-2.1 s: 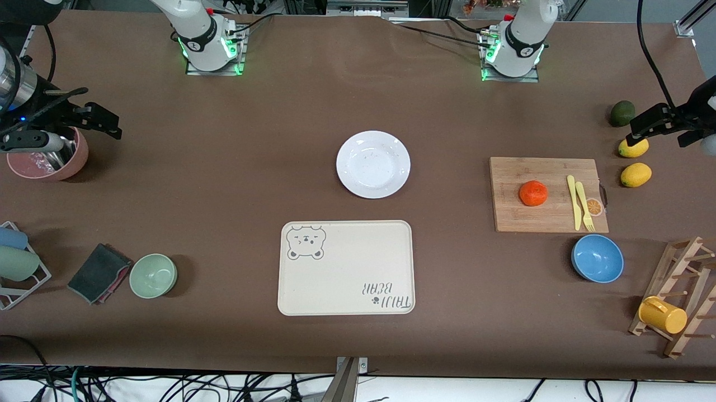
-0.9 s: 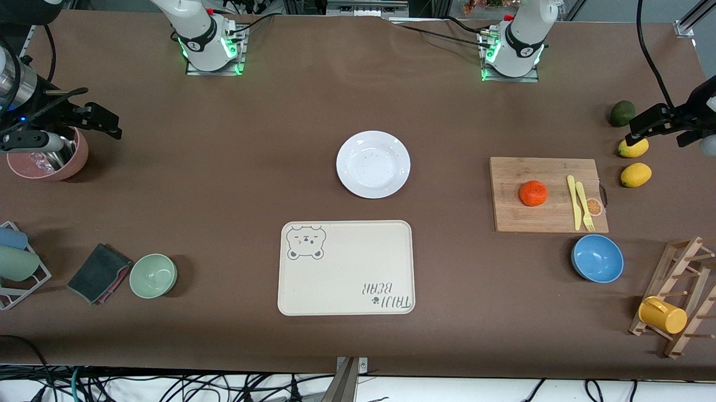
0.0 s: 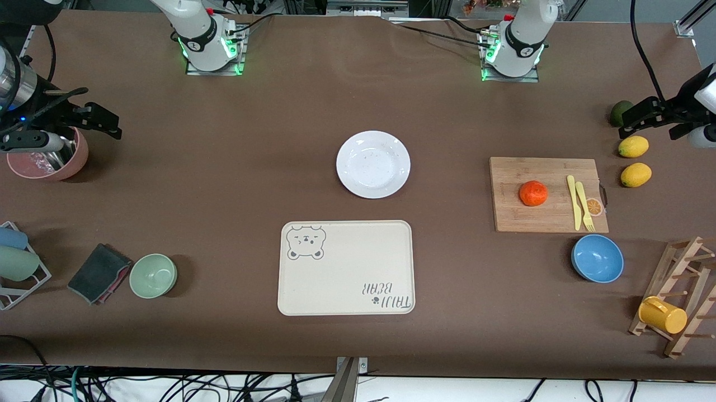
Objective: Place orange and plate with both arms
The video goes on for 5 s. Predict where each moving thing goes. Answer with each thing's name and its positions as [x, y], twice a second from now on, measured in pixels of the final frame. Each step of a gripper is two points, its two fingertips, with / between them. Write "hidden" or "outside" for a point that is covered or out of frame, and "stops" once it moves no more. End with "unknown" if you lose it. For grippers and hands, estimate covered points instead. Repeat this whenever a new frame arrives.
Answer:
robot's left gripper: [622, 134]/[668, 135] [620, 134]/[667, 135] [621, 134]/[667, 135] [622, 134]/[669, 135] [626, 135]/[672, 136] [624, 136]/[671, 136] [629, 136]/[674, 135] [611, 154]/[652, 153] [587, 168]/[624, 168] [554, 195]/[584, 193] [524, 192]/[553, 192]

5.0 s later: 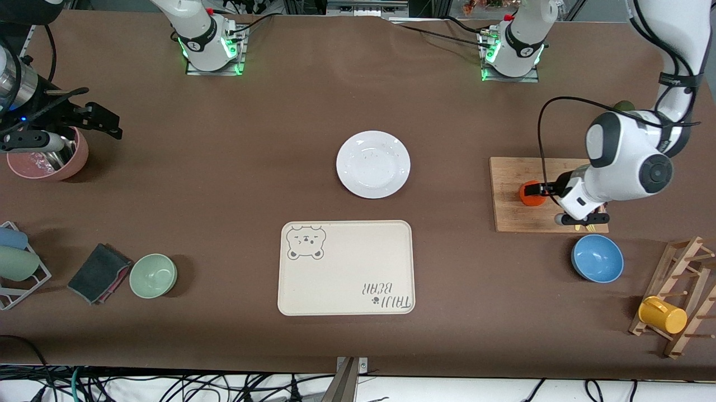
orange: [534, 193] [534, 193] [534, 193] [532, 193] [531, 193] [531, 193] [527, 193] [467, 180] hidden hidden hidden
robot's left gripper: [527, 192]/[555, 191] [518, 192]/[546, 191] [518, 191]/[546, 191] [517, 192]/[545, 193] [520, 191]/[549, 192] [518, 191]/[542, 191] [520, 193]/[541, 193] [459, 179]/[480, 176] [389, 158]/[411, 154] [363, 162]/[383, 158] [359, 168]/[386, 161]

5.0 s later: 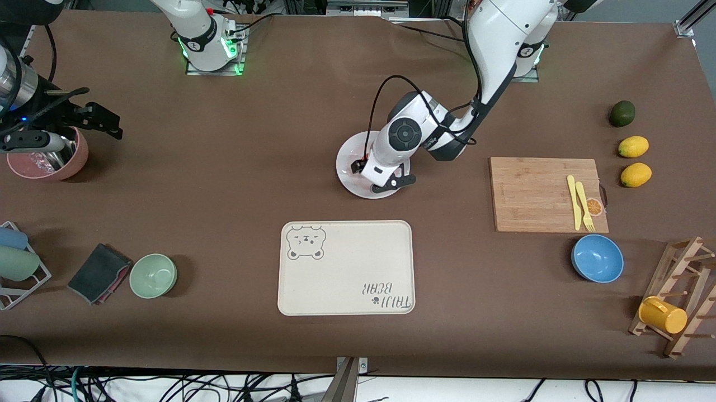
orange: hidden [373, 165] [373, 165] [373, 165] [373, 165] [373, 165] [373, 165] [373, 165] [373, 165] [366, 176] [357, 192]
white plate: [373, 164] [373, 164] [373, 164] [373, 164] [373, 164] [373, 164] [373, 164] [373, 164] [374, 164] [367, 176] [357, 191]
robot's left gripper: [360, 169]/[386, 162] [406, 190]/[435, 179] [502, 186]/[534, 175] [564, 155]/[601, 143] [600, 145]/[639, 130] [604, 141]/[642, 129] [601, 136]/[639, 125] stops
robot's right gripper: [76, 136]/[118, 135] [78, 136]/[121, 135] [137, 147]/[178, 139] [240, 162]/[276, 156] [301, 178]/[329, 177] [326, 176]/[351, 174] [332, 182]/[352, 173] [332, 184]/[346, 174] [341, 175]/[347, 171] [345, 172]/[349, 169] [348, 172]/[349, 172]

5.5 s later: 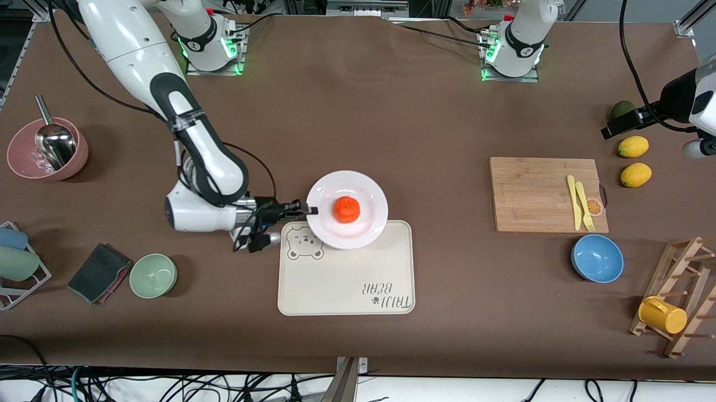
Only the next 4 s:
orange: [347, 209] [349, 234] [352, 259] [352, 268] stops
white plate: [347, 209] [349, 234] [352, 259] [352, 268] stops
robot's right gripper: [316, 211]/[316, 211] [316, 254]/[317, 254] [322, 262]/[326, 261] [299, 262]/[320, 253] [245, 250]/[275, 235] [129, 226]/[171, 212] [90, 180]/[131, 175] [76, 150]/[118, 147] [62, 134]/[105, 132]

